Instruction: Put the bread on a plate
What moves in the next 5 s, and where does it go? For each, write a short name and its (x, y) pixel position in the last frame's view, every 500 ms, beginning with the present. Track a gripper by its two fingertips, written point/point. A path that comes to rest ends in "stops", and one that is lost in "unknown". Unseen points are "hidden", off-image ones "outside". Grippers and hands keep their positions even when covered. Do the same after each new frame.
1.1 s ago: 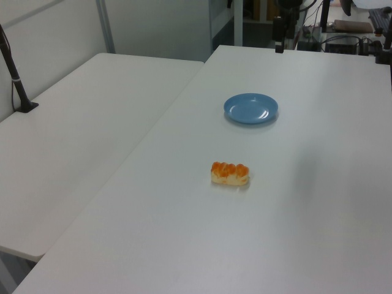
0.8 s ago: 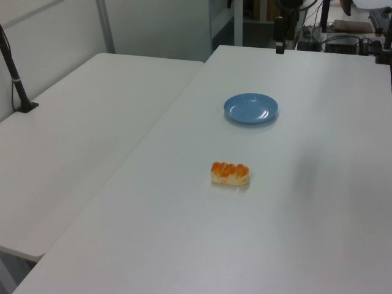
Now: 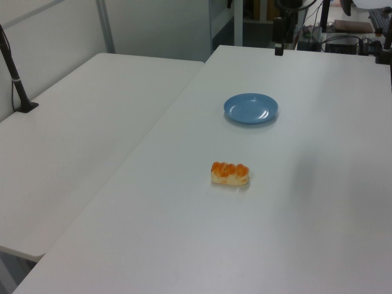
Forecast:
bread roll with orange top: (230, 173) (230, 173) (230, 173) (230, 173) (229, 171) (228, 153) (247, 101) (253, 107) stops
gripper: (288, 43)/(279, 55) (277, 53)/(269, 65) (245, 112)/(239, 127) (235, 152)/(228, 170) (234, 167)/(228, 184) (226, 157)/(223, 164) (247, 100)/(245, 105) (255, 110)/(253, 117) (254, 89)/(251, 101) (258, 70)/(252, 82) (283, 40)/(274, 51)

